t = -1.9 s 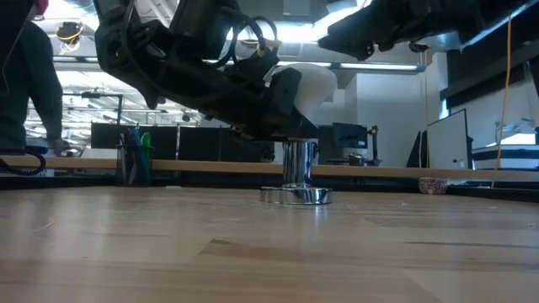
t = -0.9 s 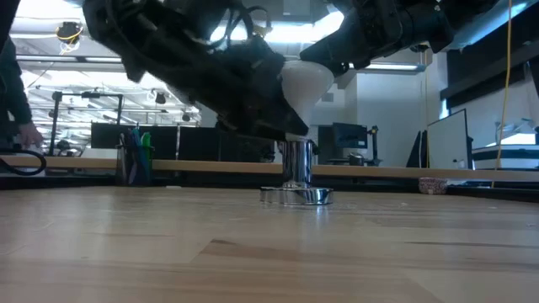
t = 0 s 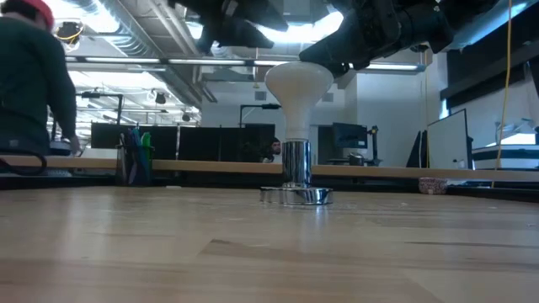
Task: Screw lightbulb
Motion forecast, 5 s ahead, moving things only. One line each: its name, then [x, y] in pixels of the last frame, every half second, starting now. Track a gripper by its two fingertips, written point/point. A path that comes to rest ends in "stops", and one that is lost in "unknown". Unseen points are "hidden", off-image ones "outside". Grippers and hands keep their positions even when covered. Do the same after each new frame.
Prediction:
robot's left gripper: [274, 44]/[287, 30] [281, 87]/[294, 78] [279, 90]/[292, 82] [280, 90]/[293, 83] [283, 87]/[295, 81] [283, 86]/[295, 81] [284, 86]/[295, 80] [285, 84]/[297, 78] [285, 83]/[297, 77] [284, 78]/[296, 71] [276, 57]/[291, 44]
robot's right gripper: [302, 79]/[295, 86] [301, 79]/[295, 87] [328, 16]/[323, 31] [361, 115]/[356, 121] [330, 152]/[334, 161] [369, 181]/[367, 180] [304, 150]/[318, 155] [277, 169]/[296, 168] [281, 171]/[294, 170] stops

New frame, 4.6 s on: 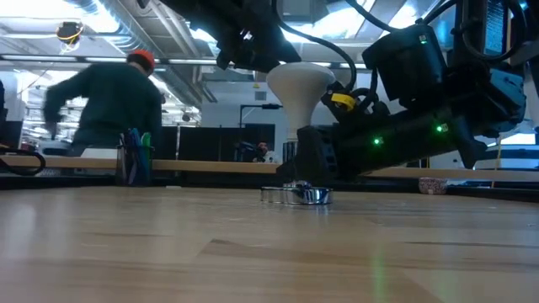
white lightbulb: [300, 95] [300, 95] [300, 95] [299, 95] [298, 95] [297, 95] [301, 74] hidden hidden hidden hidden
chrome lamp base: [296, 178] [296, 178] [296, 178] [295, 178] [294, 178] [294, 178] [294, 158] [277, 94] [257, 35] [268, 85] [280, 134]
robot's left gripper: [284, 78]/[296, 70] [272, 48]/[286, 34] [255, 67]/[271, 47] [265, 127]/[284, 116] [286, 128]/[307, 122] [294, 133]/[312, 127] [303, 127]/[312, 123] [300, 45]/[307, 35] outside [295, 20]/[295, 5] [283, 96]/[285, 88]
robot's right gripper: [281, 171]/[294, 171] [281, 172]/[294, 171] [280, 172]/[293, 171] [279, 172]/[292, 171] [278, 172]/[291, 171] [278, 172]/[291, 171] [279, 162]/[291, 161] [274, 73]/[285, 85] outside/[250, 10] [265, 45]/[271, 61] [268, 139]/[278, 139]

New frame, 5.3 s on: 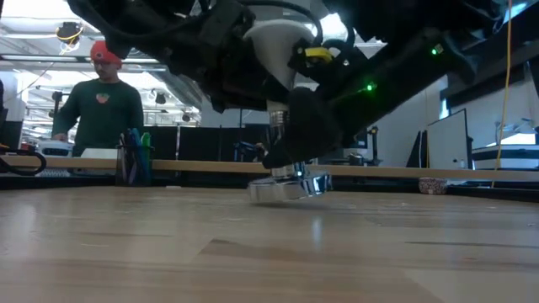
white lightbulb: [279, 58] [291, 76] [291, 85] [292, 85] [292, 85] [291, 39] hidden hidden hidden hidden hidden
chrome lamp base: [287, 164] [293, 172] [293, 178] [292, 178] [292, 178] [286, 132] [268, 61] [248, 7] [245, 8] [242, 8] [242, 29]
robot's left gripper: [286, 113]/[290, 106] [296, 127]/[302, 122] [293, 139]/[299, 135] [294, 138]/[300, 134] [294, 138]/[300, 134] [296, 110]/[302, 103] [292, 12]/outside outside outside outside [226, 35]/outside
robot's right gripper: [264, 158]/[276, 155] [273, 161]/[286, 162] [271, 169]/[287, 170] [276, 179]/[293, 180] [274, 179]/[287, 179] [268, 144]/[278, 148] [258, 6]/[254, 34] outside outside outside [222, 17]/[231, 38]

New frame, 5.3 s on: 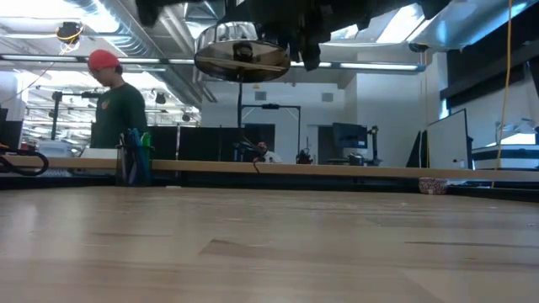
chrome lamp base: [243, 42] [243, 42] [243, 43] [243, 44] [243, 35] [243, 19] [243, 3] [246, 16] [250, 29] [250, 31] [246, 18]
robot's left gripper: outside outside [239, 0]/outside [250, 3]/outside outside outside outside outside outside outside outside
robot's right gripper: [223, 29]/[234, 47] [223, 29]/[234, 46] [224, 30]/[234, 47] [224, 31]/[235, 48] outside outside outside outside/[236, 4] [234, 19]/[246, 32] [234, 20]/[246, 32] outside/[230, 5]

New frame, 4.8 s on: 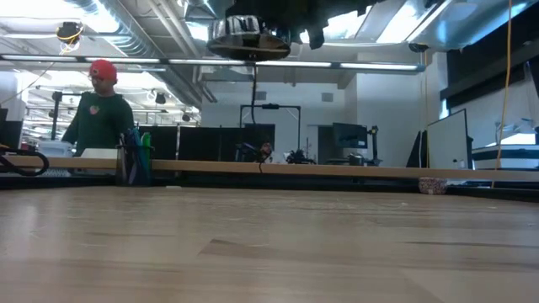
chrome lamp base: [248, 29] [242, 2] [251, 10] [261, 18] [266, 26] [265, 28] hidden hidden [263, 1] [265, 6] [267, 13]
robot's right gripper: [231, 16]/[242, 29] outside outside outside [249, 21]/[262, 30] [249, 22]/[262, 32] outside outside outside outside/[264, 0] [251, 5]/[264, 16]

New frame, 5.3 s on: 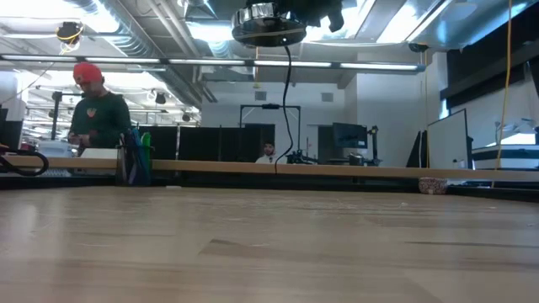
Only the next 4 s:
chrome lamp base: [269, 18] hidden hidden hidden [271, 13] [272, 16] [265, 14] [252, 6] hidden
robot's right gripper: [251, 5]/[264, 16] outside outside outside outside/[264, 9] [255, 4]/[268, 14] [256, 9]/[269, 18] outside outside

